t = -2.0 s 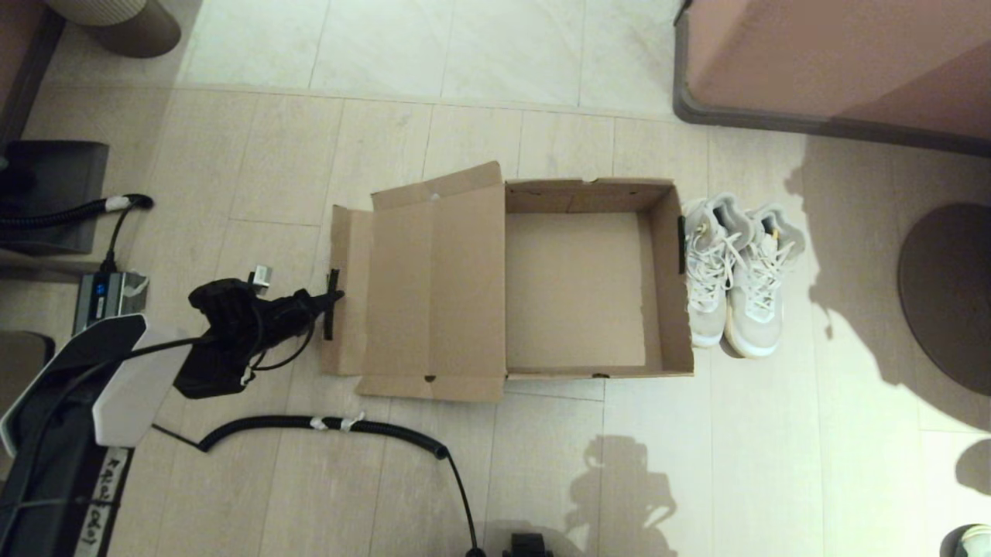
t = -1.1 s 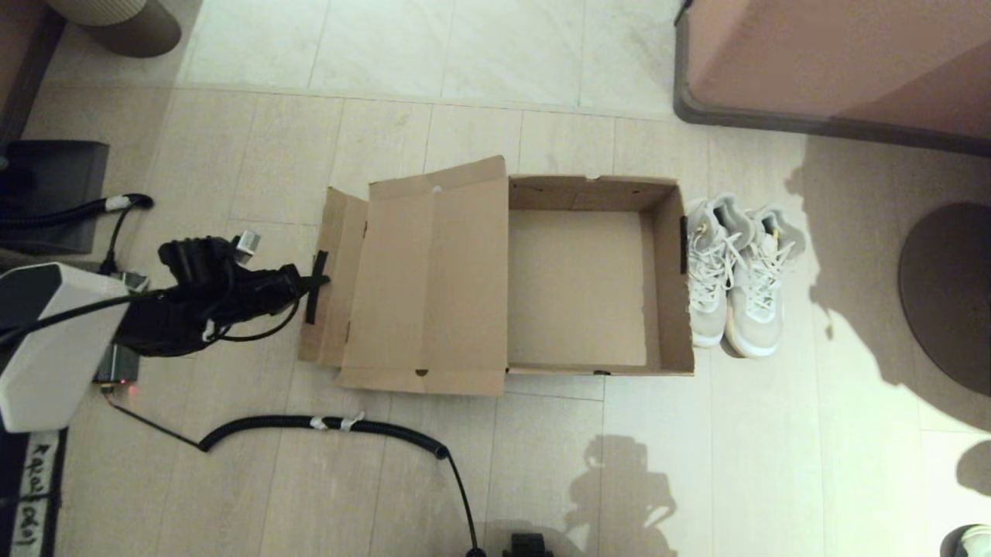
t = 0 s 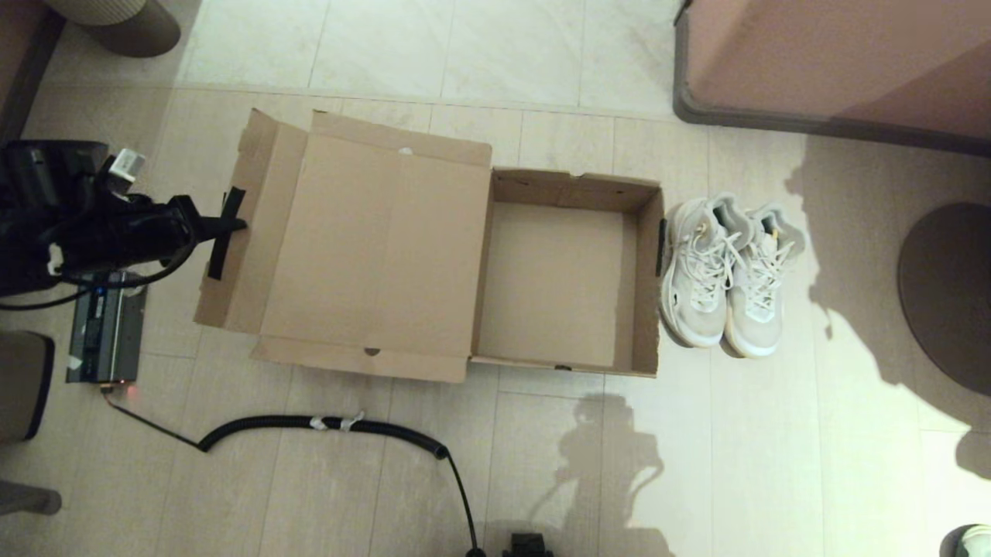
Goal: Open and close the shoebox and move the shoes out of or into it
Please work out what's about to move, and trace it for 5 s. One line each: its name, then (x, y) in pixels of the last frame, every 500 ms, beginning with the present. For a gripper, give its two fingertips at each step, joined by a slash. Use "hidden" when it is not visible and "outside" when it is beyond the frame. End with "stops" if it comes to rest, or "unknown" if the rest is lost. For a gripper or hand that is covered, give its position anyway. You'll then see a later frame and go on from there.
brown cardboard shoebox: (432, 252) (429, 250) (427, 247) (432, 243) (420, 231) (409, 218) (401, 200) (407, 193) (461, 212) (514, 231) (523, 248)
robot's left gripper: (231, 213)/(232, 213) (224, 203)/(225, 202) (226, 201)/(228, 200) (230, 194)/(232, 193) (220, 181)/(221, 180) (228, 129)/(230, 128) (248, 93)/(249, 91) (274, 62)/(275, 60) (324, 92)/(339, 65) (384, 140)/(425, 86) (366, 161)/(416, 100)
robot's right gripper: outside (877, 325)/(880, 326) (735, 286)/(736, 287) (671, 292)/(672, 292) (650, 300)/(652, 301) (631, 304)/(632, 305) (620, 299)/(622, 300) (612, 300)/(614, 301) (607, 303)/(609, 304) (625, 302)/(627, 303) (863, 250)/(865, 251)

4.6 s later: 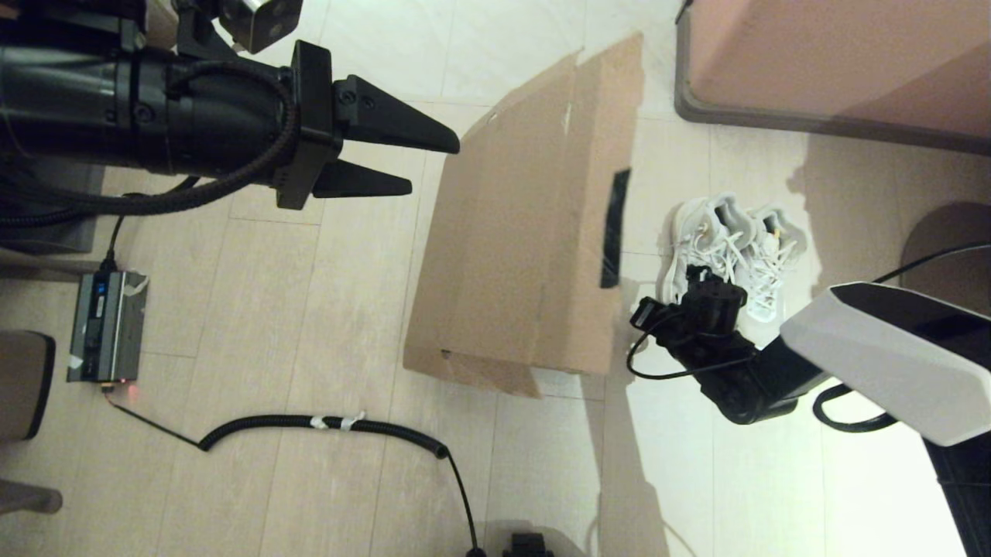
brown cardboard shoebox: (525, 235) (523, 251) (520, 266) stops
robot's left gripper: (389, 144)/(434, 87) (349, 169)/(399, 110) (249, 181)/(298, 119) (77, 269)/(140, 220) outside/(31, 436) outside outside outside outside (8, 382)/(109, 379) (160, 289)/(232, 266)
robot's right gripper: (645, 300)/(647, 301) (915, 252)/(918, 252) (938, 260)/(942, 261) (964, 330)/(967, 330) outside outside outside outside outside (903, 406)/(904, 406) (705, 348)/(714, 354)

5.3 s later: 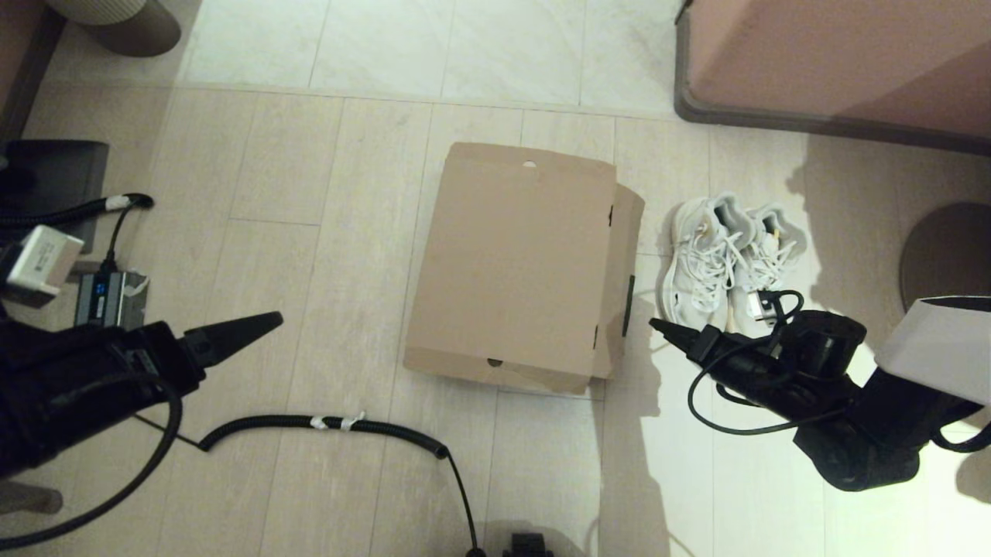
brown cardboard shoebox: (520, 266) (520, 266) (520, 266) (521, 265) (522, 261) (524, 248) (510, 229) (492, 213) (479, 206) (450, 210) (415, 210)
robot's left gripper: (184, 314)/(253, 292) (189, 339)/(258, 319) (188, 357)/(256, 336) (187, 354)/(255, 332) (189, 351)/(257, 330) (234, 318)/(294, 292) (229, 304)/(288, 276) (232, 284)/(290, 262) (269, 314)/(333, 355) (255, 363)/(331, 444) (300, 343)/(362, 435)
robot's right gripper: (655, 323)/(670, 337) (628, 304)/(642, 327) (623, 286)/(632, 314) (631, 266)/(627, 302) (645, 241)/(630, 285) (668, 206)/(645, 259) (641, 149)/(603, 220) (569, 107)/(530, 192) (476, 70)/(447, 171) (381, 93)/(374, 189) (316, 150)/(325, 234)

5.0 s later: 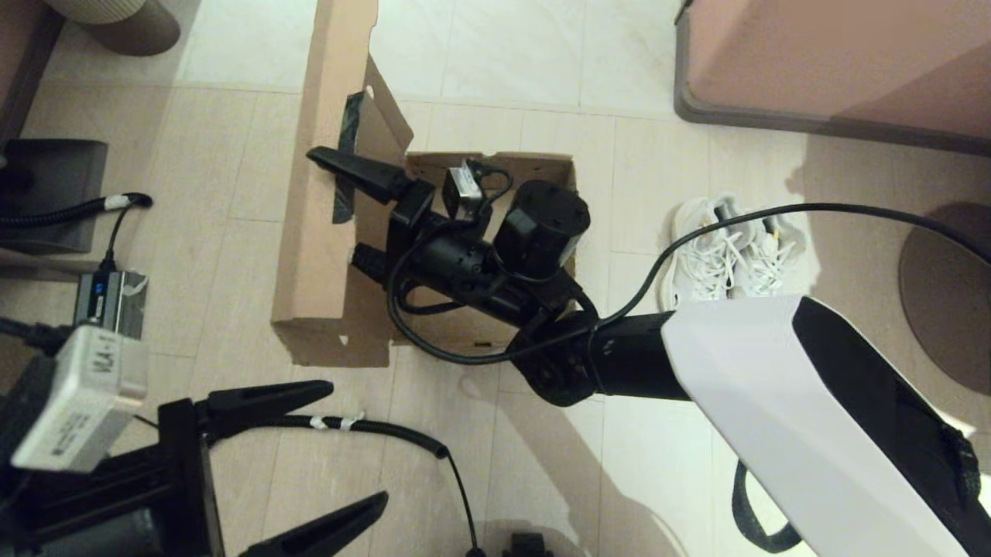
brown cardboard shoebox: (415, 210) (408, 210) (401, 210) (327, 218) (407, 255) stops
robot's left gripper: (300, 343)/(362, 435) (325, 311)/(395, 365) (318, 247)/(398, 284) (231, 221)/(322, 249) (145, 168)/(237, 146) (96, 149)/(158, 109) (78, 241)/(81, 240) (57, 427)/(60, 426) (42, 554)/(46, 553) outside outside
robot's right gripper: (316, 150)/(325, 234) (310, 169)/(321, 248) (320, 154)/(330, 235) (389, 144)/(398, 213) (529, 147)/(551, 175) (742, 124)/(743, 125) (910, 235)/(911, 236) (989, 395)/(989, 394) outside outside outside

